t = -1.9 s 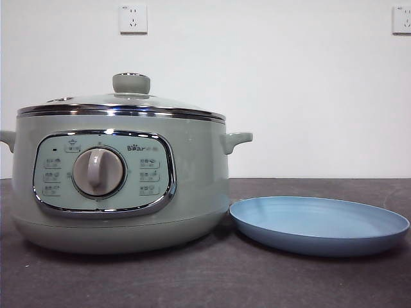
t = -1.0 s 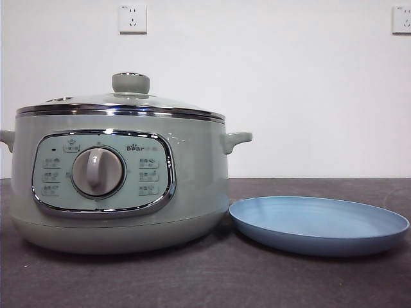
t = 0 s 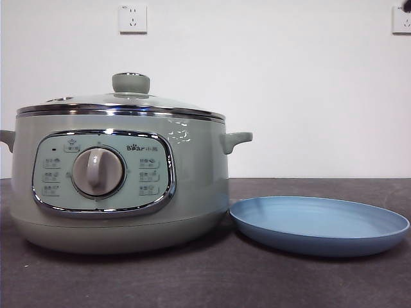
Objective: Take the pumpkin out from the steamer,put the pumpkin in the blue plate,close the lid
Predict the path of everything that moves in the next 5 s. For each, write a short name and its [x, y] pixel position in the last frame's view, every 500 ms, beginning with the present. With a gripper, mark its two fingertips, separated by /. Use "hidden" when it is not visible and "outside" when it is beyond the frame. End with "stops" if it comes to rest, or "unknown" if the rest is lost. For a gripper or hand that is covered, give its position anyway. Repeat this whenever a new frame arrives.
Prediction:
glass lid with green knob: [122, 103] [122, 103] [122, 103] [122, 103] [122, 103] [122, 103] [121, 100] [108, 27] hidden hidden hidden
left gripper: outside [15, 10]/[29, 0] [50, 23]/[75, 0] [101, 50]/[136, 27] [112, 83]/[154, 72] [118, 91]/[150, 86] [118, 88]/[147, 85] [98, 7]/[124, 5] outside outside outside
right gripper: [401, 3]/[404, 8] [367, 1]/[385, 15] [350, 0]/[386, 26] [350, 0]/[391, 34] [350, 0]/[392, 36] [350, 1]/[391, 35] [351, 2]/[391, 36] [341, 0]/[379, 33] [273, 0]/[301, 43] [177, 31]/[224, 62] [110, 92]/[168, 112]

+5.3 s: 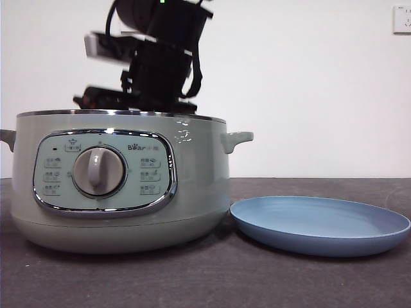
glass lid with green knob: hidden hidden hidden hidden hidden hidden hidden [87, 13] [110, 70] [116, 94] [124, 102]
orange pumpkin: hidden hidden [301, 16] [385, 58] [347, 156] [324, 199] [319, 204] [314, 208] stops
left gripper: outside outside outside outside outside outside outside outside [109, 50]/[137, 49] [116, 80]/[144, 78] [121, 90]/[149, 86]
right gripper: [98, 162]/[154, 175] [110, 153]/[149, 161] [279, 20]/[316, 21] [357, 67]/[408, 54] [317, 169]/[376, 154] [296, 214]/[356, 201] [295, 145]/[358, 145] [300, 24]/[362, 46] [315, 17]/[379, 33] [315, 17]/[379, 33] [313, 14]/[377, 30]

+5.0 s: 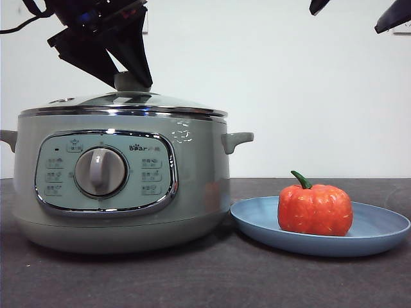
left gripper: [121, 90]/[150, 86] [119, 90]/[148, 86] [112, 83]/[145, 75] outside outside outside outside outside outside outside outside
right gripper: [313, 13]/[377, 30] [313, 13]/[377, 30] [312, 12]/[376, 30] [315, 11]/[371, 26] [325, 5]/[361, 14] [345, 9]/[360, 13] [376, 36]/[379, 42] [377, 42]/[381, 48] [379, 47]/[383, 54] [380, 50]/[384, 56] [381, 51]/[385, 57]

